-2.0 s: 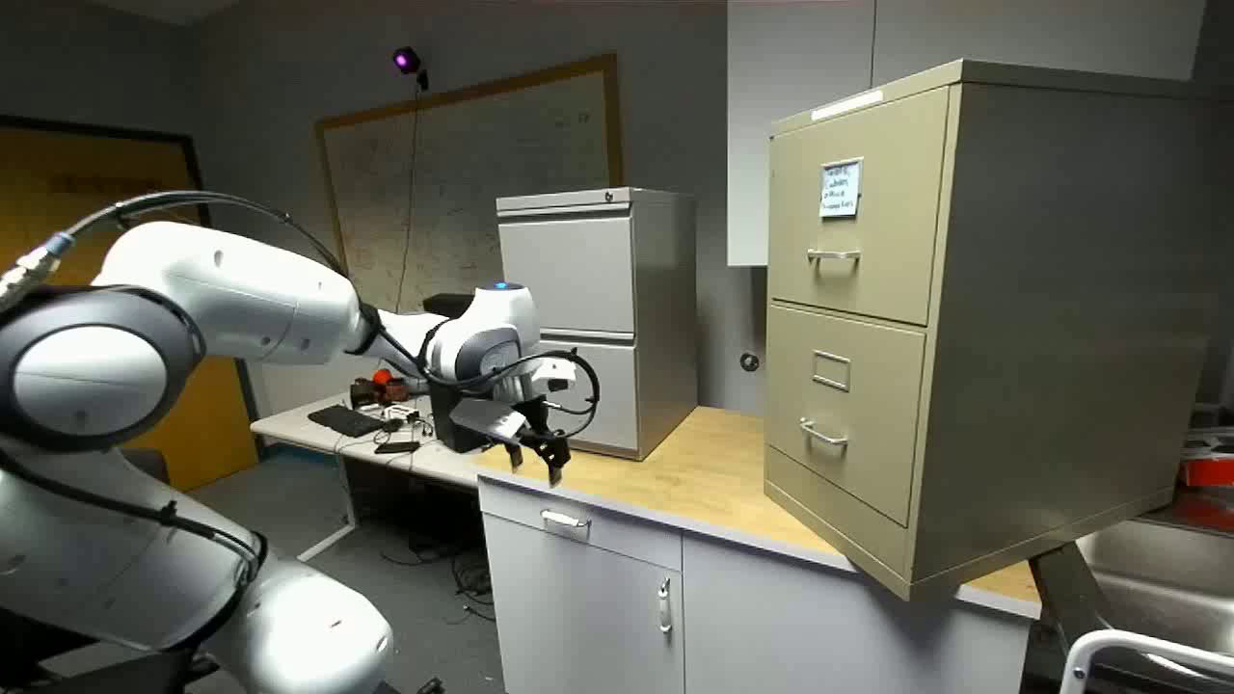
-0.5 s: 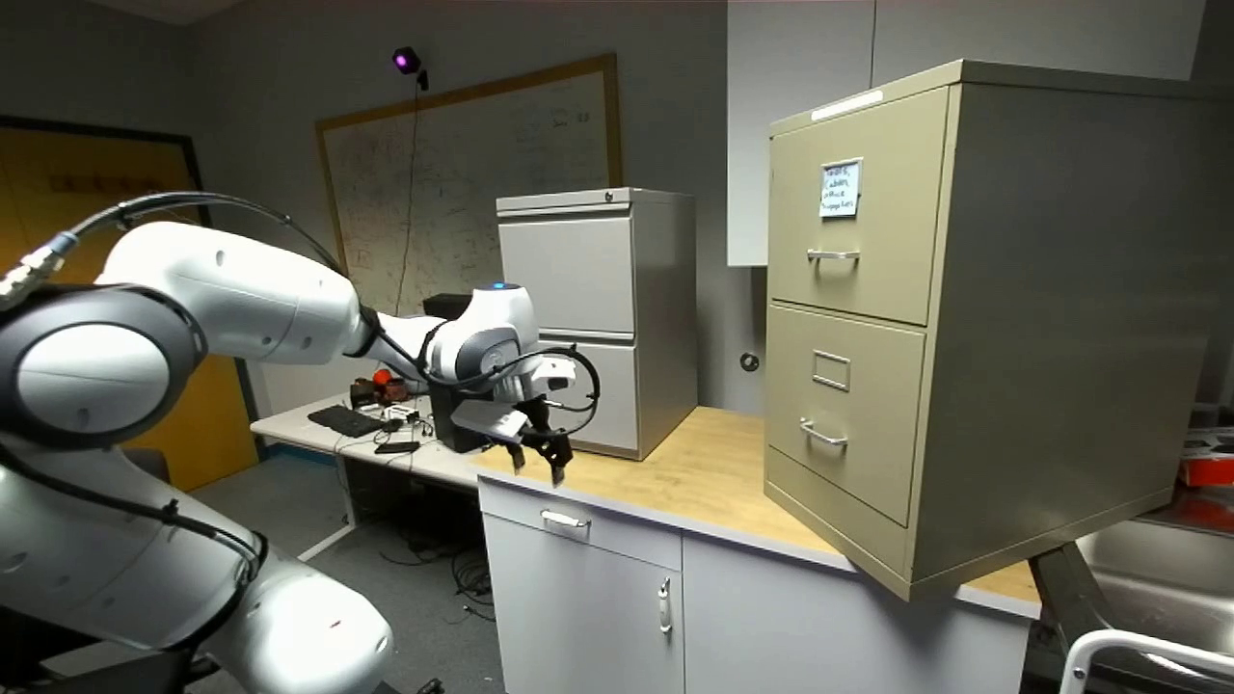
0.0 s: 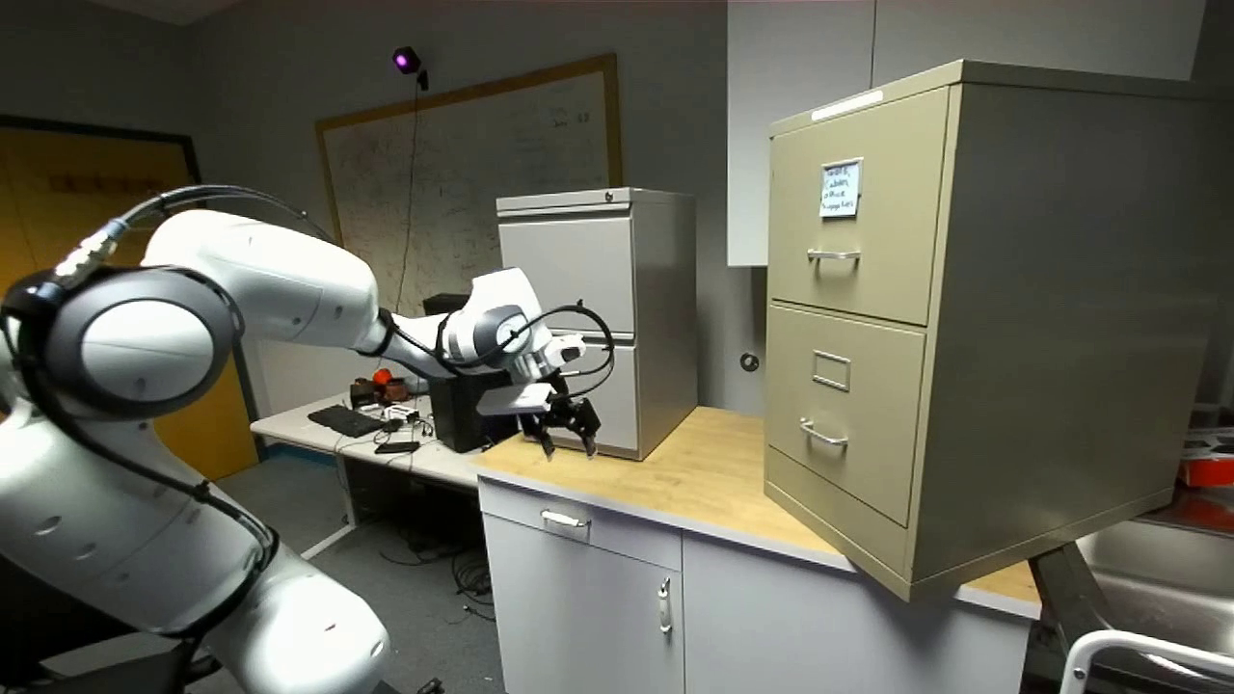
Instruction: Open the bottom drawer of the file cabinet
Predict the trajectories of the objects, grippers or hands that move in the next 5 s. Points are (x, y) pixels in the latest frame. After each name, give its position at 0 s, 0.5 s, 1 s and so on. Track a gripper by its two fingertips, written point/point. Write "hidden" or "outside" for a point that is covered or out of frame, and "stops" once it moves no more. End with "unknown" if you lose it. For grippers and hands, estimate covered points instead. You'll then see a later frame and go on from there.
gripper: (592, 453)/(554, 453) (645, 413)/(607, 422) (713, 397)/(673, 411) (774, 395)/(735, 417) (811, 400)/(772, 425) (821, 407)/(781, 431) (823, 408)/(783, 432) (836, 443)/(795, 462) (833, 442)/(801, 456) (827, 440)/(810, 445) (822, 438)/(807, 444)

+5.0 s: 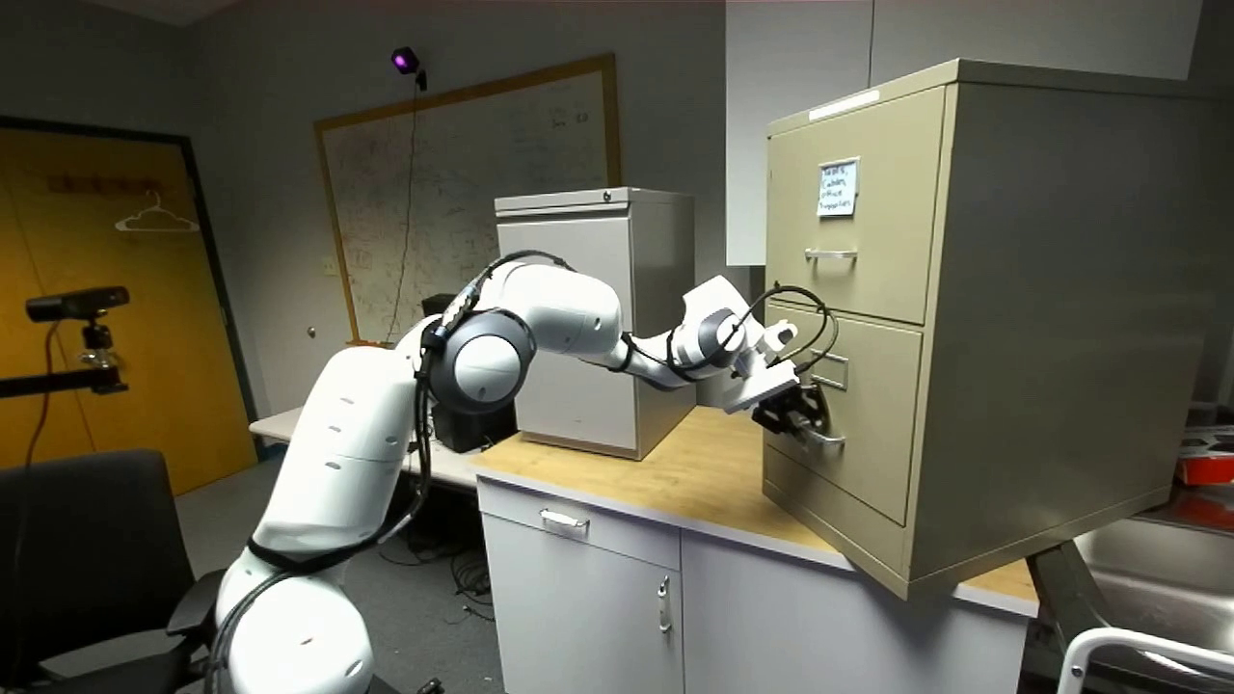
beige file cabinet drawer with metal handle: (843, 411) (843, 411) (843, 411) (842, 411) (828, 417) (818, 422) stops
gripper: (822, 438)/(807, 444) (820, 437)/(807, 442) (815, 434)/(806, 438) (816, 432)/(810, 438) (779, 431)/(774, 440) (647, 477)/(641, 485) (566, 499)/(553, 506) (613, 462)/(580, 478) (688, 427)/(656, 455) (751, 418)/(721, 452) (771, 410)/(740, 443)

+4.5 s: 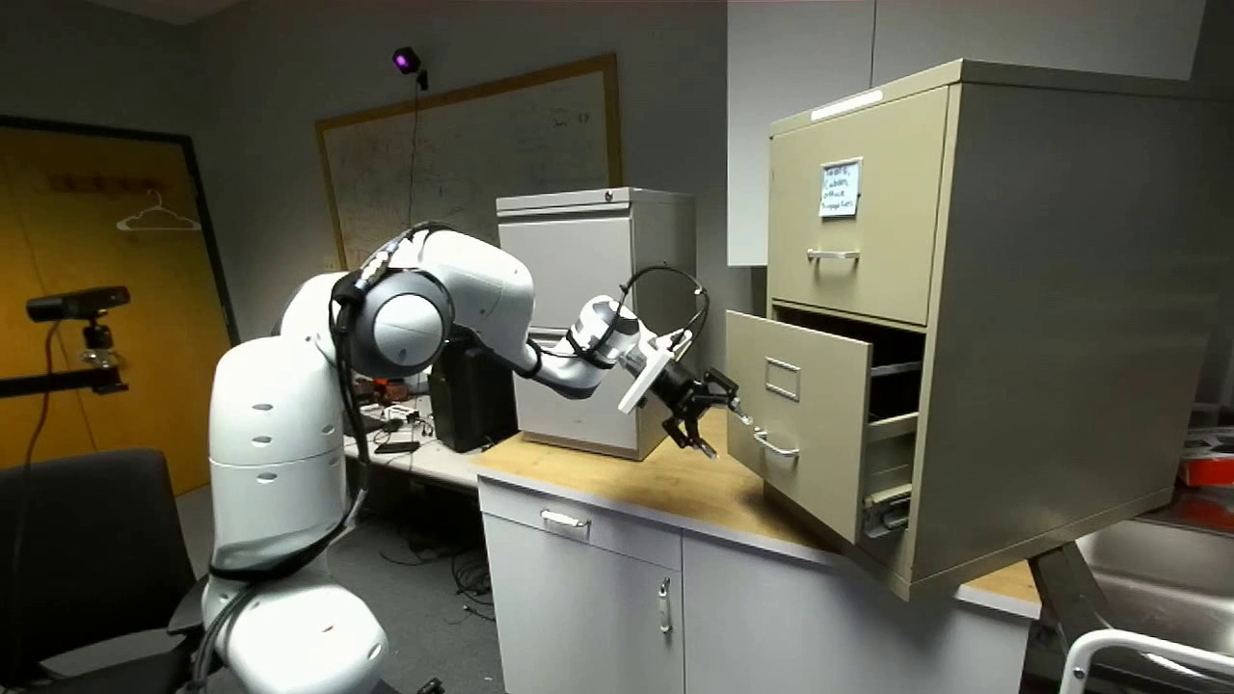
beige file cabinet drawer with metal handle: (818, 422) (818, 422) (818, 422) (818, 422) (818, 422) (818, 422) (814, 423) (809, 425) (799, 429) stops
gripper: (748, 419)/(717, 453) (771, 410)/(740, 443) (767, 429)/(734, 457) (779, 444)/(744, 469) (785, 448)/(752, 470) (776, 445)/(758, 452) (767, 444)/(759, 447) (752, 447)/(744, 450) (729, 452)/(720, 455) (718, 454)/(710, 457) (710, 456)/(701, 459)

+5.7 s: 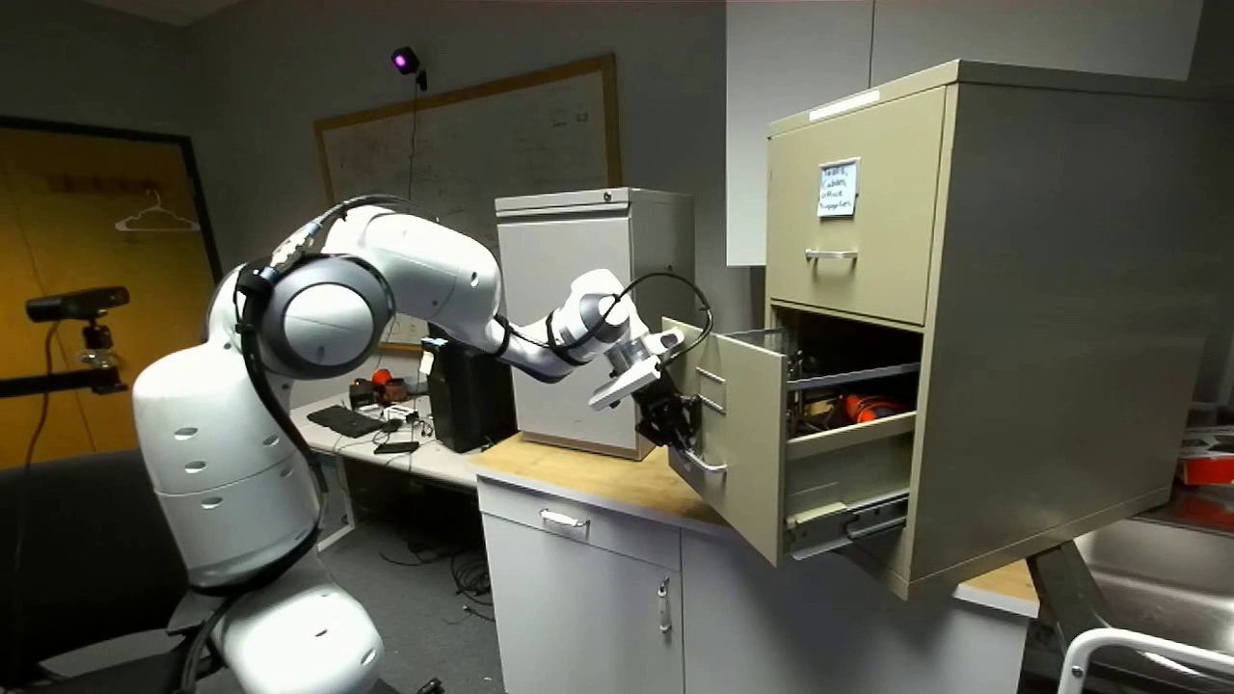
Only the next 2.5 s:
gripper: (699, 458)/(691, 461) (694, 459)/(678, 466) (682, 462)/(644, 476) stops

